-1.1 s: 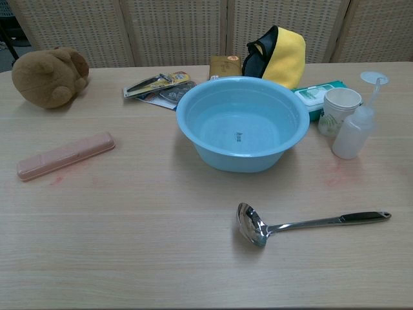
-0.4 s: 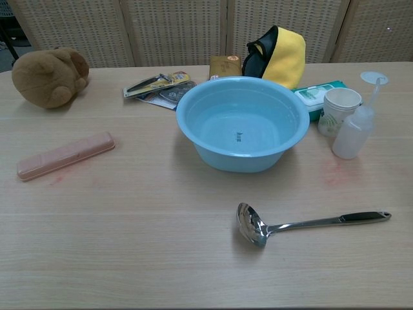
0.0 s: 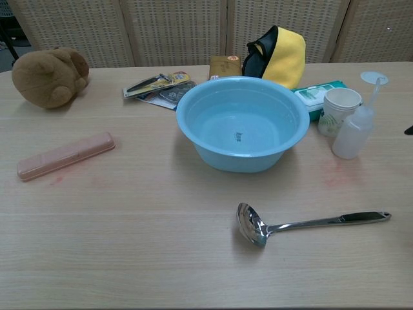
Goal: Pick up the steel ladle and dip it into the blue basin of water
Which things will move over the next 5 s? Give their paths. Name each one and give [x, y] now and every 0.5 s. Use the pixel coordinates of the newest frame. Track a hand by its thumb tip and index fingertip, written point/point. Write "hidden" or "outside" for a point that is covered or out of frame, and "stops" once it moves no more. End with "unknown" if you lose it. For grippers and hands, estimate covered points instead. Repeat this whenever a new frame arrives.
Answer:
steel ladle: [303, 224] [303, 224] [303, 224] [303, 224] [303, 224] [301, 226] [293, 224] [277, 185] [251, 116] [267, 81] [281, 85]
five-fingered robot hand: [412, 178]/[405, 133] [402, 225]/[378, 188] [374, 226]/[356, 202] [369, 227]/[353, 204] [357, 230]/[344, 211] [352, 222]/[348, 216] [350, 205]/[345, 199] [343, 165]/[335, 156] [315, 92]/[309, 84] [320, 56]/[315, 48] [329, 62]/[324, 53]

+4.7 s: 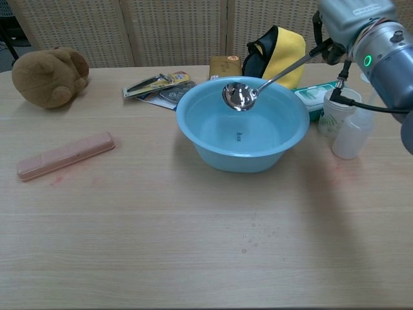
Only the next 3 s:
steel ladle: [273, 79] [286, 89] [274, 106] [252, 125] [263, 106] [271, 87] [266, 76]
five-fingered robot hand: [323, 54]/[319, 45] [334, 68]/[328, 59] [312, 73]/[307, 65] [292, 97]/[287, 89] [305, 74]/[299, 64] [315, 53]/[310, 42] [316, 43]/[312, 34]

